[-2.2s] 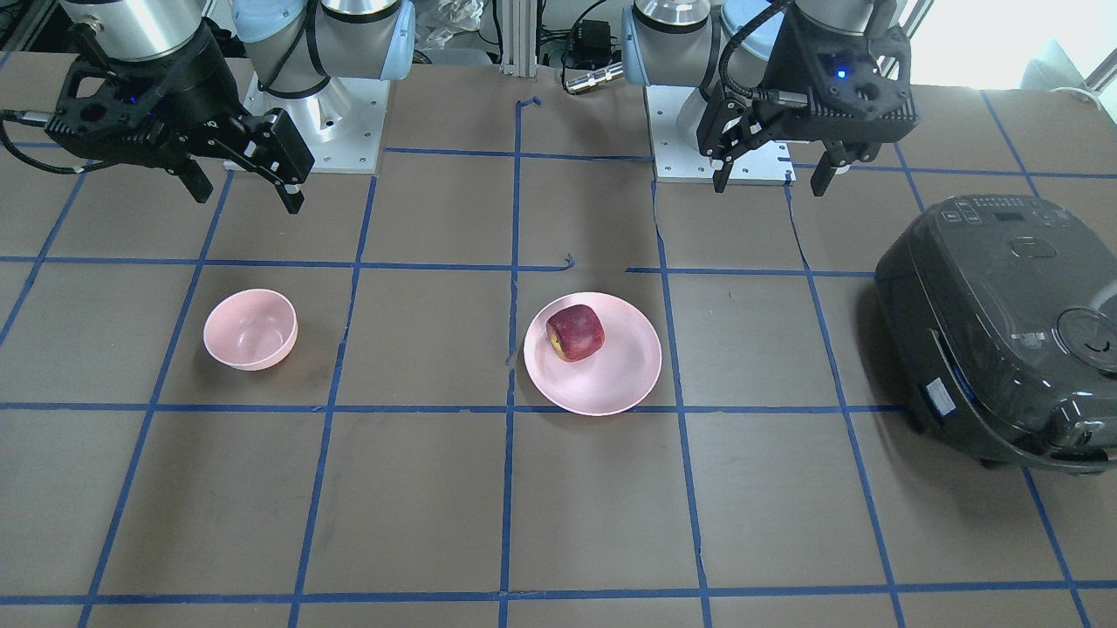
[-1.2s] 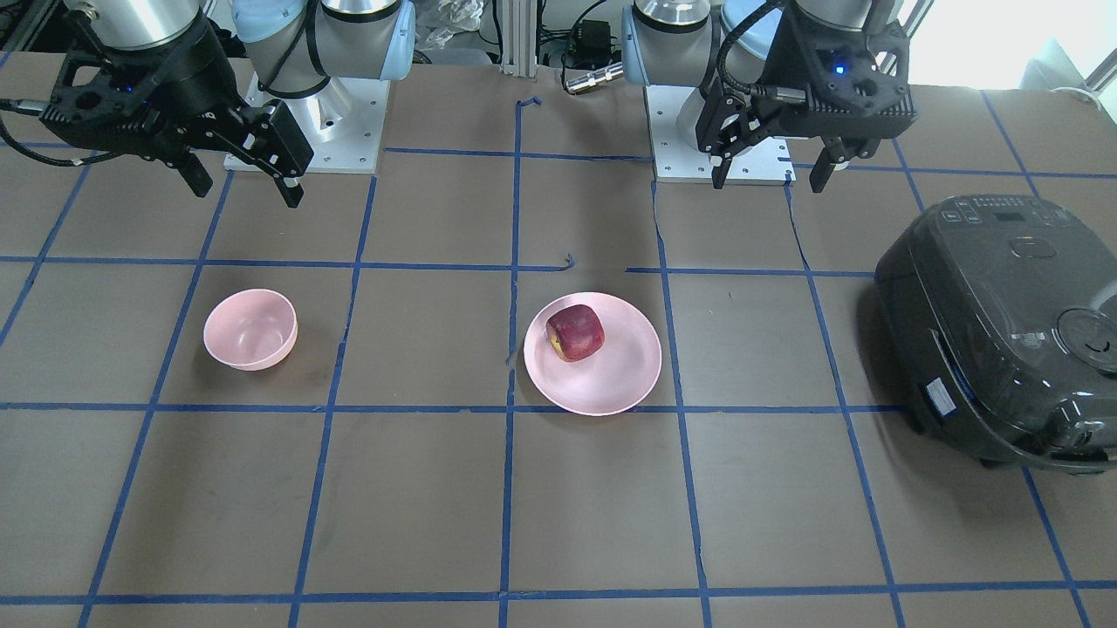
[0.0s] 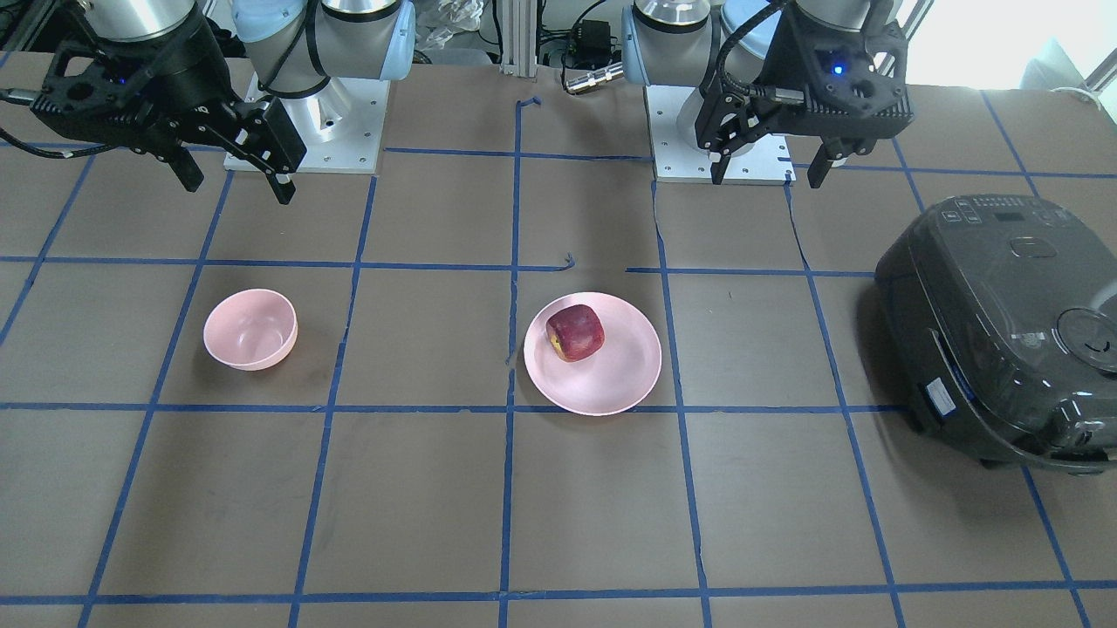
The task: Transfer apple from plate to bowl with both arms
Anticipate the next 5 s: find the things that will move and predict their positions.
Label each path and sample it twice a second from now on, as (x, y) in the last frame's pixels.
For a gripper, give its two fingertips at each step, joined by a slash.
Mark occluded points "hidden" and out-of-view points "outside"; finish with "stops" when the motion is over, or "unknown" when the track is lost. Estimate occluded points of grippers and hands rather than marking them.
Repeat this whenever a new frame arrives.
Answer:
dark red apple: (576, 331) (576, 331) (576, 331) (576, 331) (576, 332) (575, 337) (575, 342) (575, 349) (591, 359) stops
small pink bowl: (250, 328) (250, 328) (250, 328) (250, 328) (250, 328) (250, 328) (250, 328) (250, 328) (250, 328) (271, 326) (309, 322)
robot's left gripper: (807, 183)/(719, 181) (801, 194)/(714, 192) (746, 223)/(663, 230) (635, 295)/(568, 314) (603, 309)/(549, 334) (599, 322)/(547, 346) (590, 335)/(550, 352) (594, 352)/(548, 362) (619, 363)/(568, 368) stops
robot's right gripper: (287, 199)/(202, 187) (287, 200)/(203, 188) (285, 204)/(202, 190) (247, 221)/(165, 201) (156, 269)/(86, 237) (153, 304)/(90, 277) (203, 313)/(142, 299) (240, 319)/(184, 314) (240, 336)/(190, 332) (230, 332)/(226, 332) (293, 323)/(290, 323)

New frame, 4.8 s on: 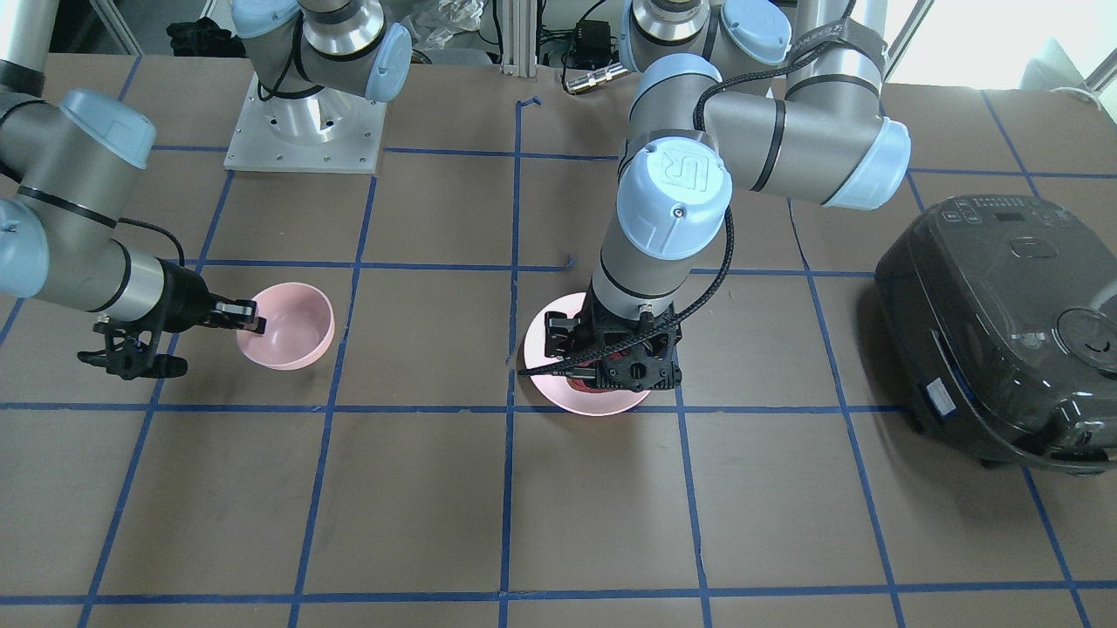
dark red apple: (592, 361) (577, 356) (561, 350) (521, 335) (477, 317) (433, 298) (426, 302) (424, 318) stops
small pink bowl: (286, 324) (358, 317) (426, 311) (426, 320) stops
robot's left gripper: (623, 365)/(570, 366) (619, 364)/(565, 365) (590, 350)/(538, 355) (547, 331)/(496, 341) (501, 310)/(450, 319) (454, 299)/(405, 307) (447, 297)/(401, 305) (445, 314)/(399, 321) (460, 329)/(401, 335) (498, 296)/(422, 290) (612, 233)/(528, 221)
robot's right gripper: (261, 327)/(258, 327) (366, 317)/(363, 316) (400, 312)/(397, 312) (409, 322)/(388, 321) (359, 333)/(296, 327) (258, 297)/(185, 285) (234, 282)/(157, 267) (228, 280)/(150, 265) (236, 278)/(152, 265) (235, 279)/(149, 266) (260, 255)/(170, 246)

